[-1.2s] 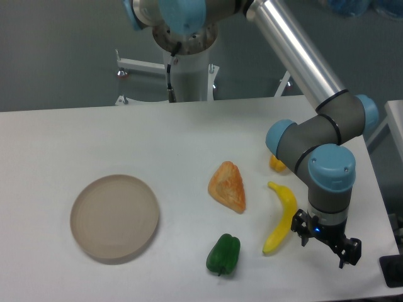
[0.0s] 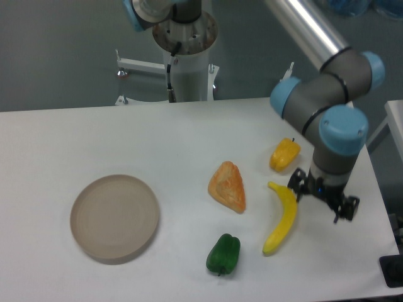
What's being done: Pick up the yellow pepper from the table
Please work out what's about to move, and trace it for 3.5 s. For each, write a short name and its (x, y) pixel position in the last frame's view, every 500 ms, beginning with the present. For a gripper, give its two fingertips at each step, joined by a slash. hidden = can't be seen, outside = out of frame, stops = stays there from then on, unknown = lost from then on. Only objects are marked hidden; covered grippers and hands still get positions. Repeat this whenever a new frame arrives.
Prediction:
yellow pepper: (285, 155) (285, 155) (285, 155) (285, 155) (285, 155) (286, 157) (294, 169) (302, 181)
gripper: (334, 230)/(300, 210) (319, 162)/(289, 144) (305, 153)/(278, 135) (303, 159)/(277, 140) (299, 158)/(273, 140) (292, 157)/(276, 145) (298, 156)/(285, 147) (314, 184)/(299, 174)

